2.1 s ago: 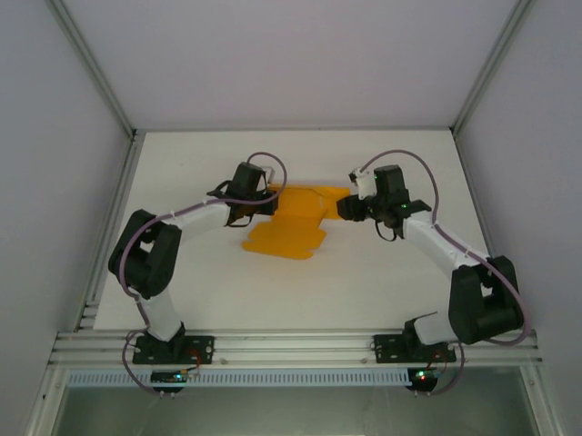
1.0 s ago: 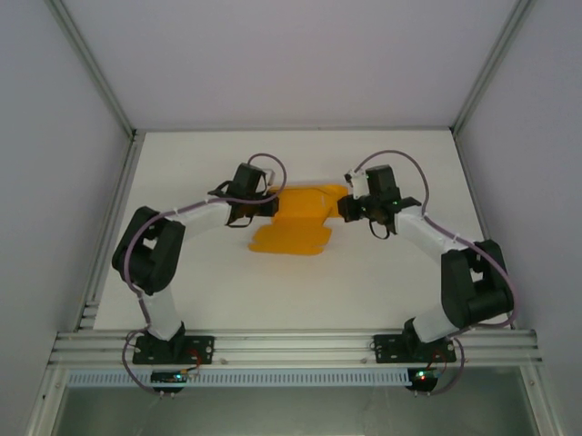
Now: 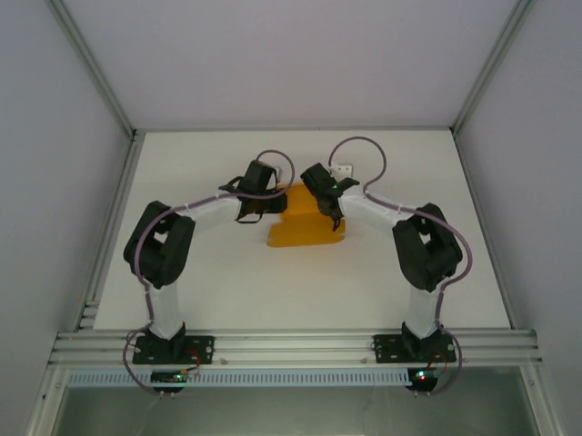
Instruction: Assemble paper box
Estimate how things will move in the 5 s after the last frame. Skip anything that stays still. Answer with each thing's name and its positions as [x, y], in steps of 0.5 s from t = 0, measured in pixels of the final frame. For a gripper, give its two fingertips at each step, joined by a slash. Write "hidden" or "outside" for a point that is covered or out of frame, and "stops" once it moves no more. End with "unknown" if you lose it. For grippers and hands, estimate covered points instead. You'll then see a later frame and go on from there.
orange paper box: [305, 217] [302, 217] [298, 218] [292, 221] [285, 224] [284, 224] [283, 224] [285, 224] [294, 220] [300, 213] [306, 214]
robot's left gripper: [285, 198]/[286, 198] [284, 198]/[286, 198] [283, 196]/[284, 196] [281, 195]/[282, 196] [276, 197]/[277, 198] [270, 200]/[271, 201] [268, 199]/[270, 199] [270, 200]/[271, 200] [273, 199]/[274, 199] [276, 196]/[277, 196] [279, 196]/[280, 196]
robot's right gripper: [347, 193]/[349, 193] [341, 201]/[373, 199] [374, 194]/[401, 199] [333, 203]/[344, 201] [307, 209]/[316, 206] [308, 211]/[317, 209] [304, 211]/[312, 209] [304, 214]/[314, 211] [308, 208]/[320, 206] [320, 197]/[323, 197] [328, 196]/[329, 197]

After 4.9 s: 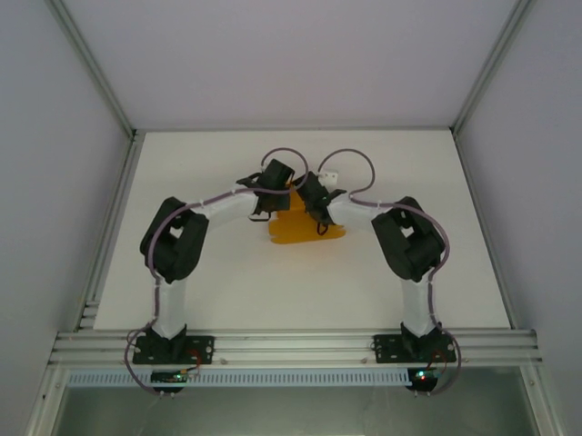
orange paper box: [306, 214] [308, 215] [310, 215] [310, 213] [311, 213] [312, 213] [313, 214] [311, 217] [309, 221] [299, 231] [282, 252]
robot's left gripper: [278, 196]/[280, 196] [282, 196]/[283, 196] [284, 197]/[285, 197] [284, 198]/[285, 198] [285, 198]/[286, 198] [286, 198]/[287, 198] [287, 198]/[289, 198] [290, 199]/[292, 199] [286, 200]/[288, 200] [283, 202]/[284, 202] [271, 229]/[272, 230]
robot's right gripper: [326, 196]/[328, 196] [330, 197]/[332, 197] [331, 196]/[336, 196] [328, 194]/[337, 194] [326, 192]/[336, 194] [333, 193]/[333, 193] [337, 194]/[338, 194] [338, 196]/[341, 196] [327, 189]/[343, 188] [326, 180]/[358, 179] [368, 191]/[401, 196]

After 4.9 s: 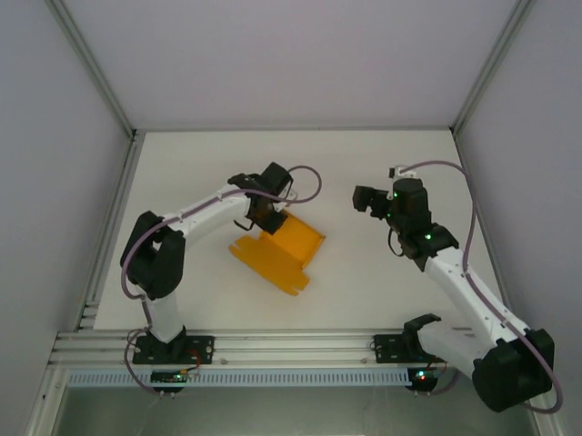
orange paper box: [280, 252] [289, 252] [290, 249] [290, 246] [290, 241] [290, 231] [290, 221] [290, 212] [290, 208] [289, 205] [286, 199]
robot's left gripper: [273, 219]/[275, 220] [283, 224]/[283, 225] [289, 210]/[294, 225] [300, 186]/[310, 217] [200, 175]/[233, 177] [191, 204]/[222, 200] [193, 200]/[224, 195] [226, 188]/[252, 198] [254, 185]/[267, 199] [263, 193]/[264, 195] [263, 176]/[263, 176]
robot's right gripper: [363, 186]/[396, 190] [372, 198]/[403, 205] [374, 202]/[403, 211] [370, 203]/[399, 209] [292, 215]/[306, 196] [297, 224]/[300, 220] [311, 234]/[318, 233] [309, 218]/[335, 210] [315, 192]/[334, 170] [318, 188]/[319, 185] [314, 185]/[314, 185]

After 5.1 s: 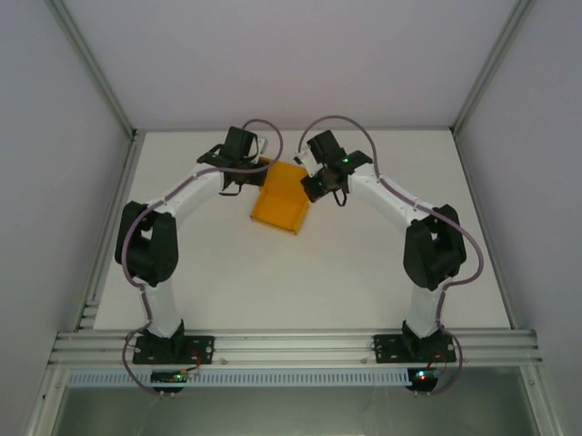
orange paper box: [283, 196] [297, 190] [299, 193] [300, 193] [301, 192] [297, 204] [296, 206] stops
robot's left gripper: [263, 169]/[263, 169] [273, 172]/[273, 172] [276, 177]/[277, 177] [278, 175]/[278, 175] [280, 174]/[280, 174] [276, 188]/[276, 188] [271, 216]/[277, 216] [246, 196]/[277, 195] [253, 177]/[275, 168] [270, 198]/[279, 192] [271, 201]/[279, 197]
robot's right gripper: [311, 183]/[312, 182] [317, 169]/[318, 169] [321, 175]/[321, 175] [321, 176]/[322, 176] [323, 175]/[324, 175] [321, 189]/[322, 189] [321, 194]/[321, 194] [320, 195]/[321, 195] [319, 194]/[320, 194] [318, 200]/[319, 200] [318, 223]/[336, 219]

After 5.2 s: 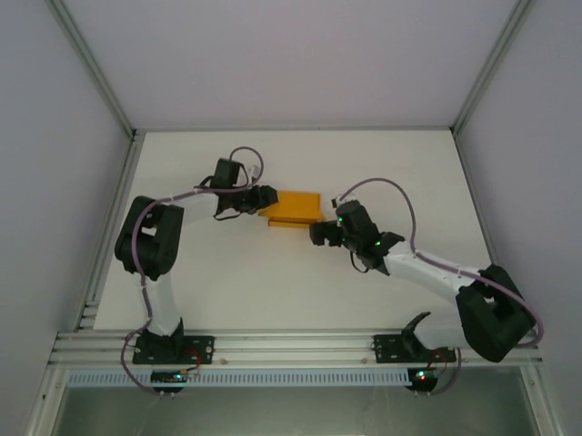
orange paper box: [294, 209] [293, 213] [291, 214] [288, 214] [286, 213] [289, 210] [313, 204] [315, 201] [314, 199] [305, 202] [300, 211]
robot's left gripper: [271, 201]/[280, 198] [267, 209]/[278, 205] [268, 208]/[276, 205] [265, 211]/[268, 208] [264, 210]/[266, 208] [261, 203]/[274, 197] [289, 185]/[300, 219] [291, 187]/[298, 218] [293, 190]/[297, 204] [285, 193]/[287, 206] [282, 218]/[282, 228]
robot's right gripper: [317, 223]/[347, 219] [311, 198]/[331, 202] [311, 203]/[329, 209] [301, 199]/[319, 210] [293, 197]/[306, 207] [297, 197]/[304, 203] [323, 193]/[329, 204] [324, 191]/[327, 204] [323, 188]/[326, 202] [362, 162]/[378, 185] [349, 187]/[375, 178]

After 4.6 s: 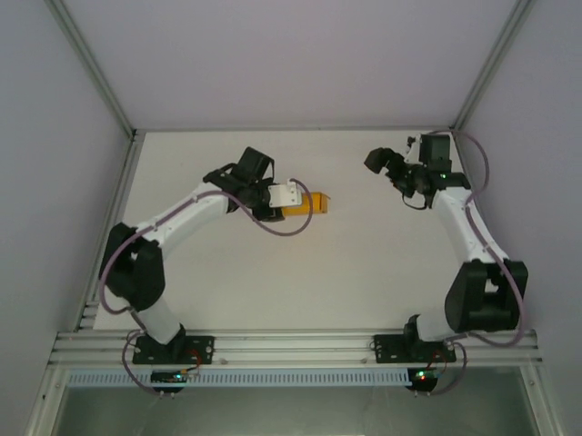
orange paper box: [303, 203] [299, 213] [296, 223] [296, 224] [296, 223] [295, 223] [290, 224] [287, 224] stops
robot's left gripper: [284, 196]/[285, 209] [283, 218]/[282, 228] [285, 218]/[285, 228] [285, 216]/[287, 226] [286, 216]/[288, 225] [285, 213]/[289, 226] [283, 199]/[295, 224] [248, 210]/[263, 220] [255, 210]/[260, 213] stops
robot's right gripper: [370, 159]/[393, 175] [336, 195]/[358, 183] [322, 205]/[328, 200] [324, 201]/[324, 201] [323, 204]/[323, 204] [323, 209]/[323, 209] [318, 208]/[318, 208] [314, 210]/[314, 210] stops

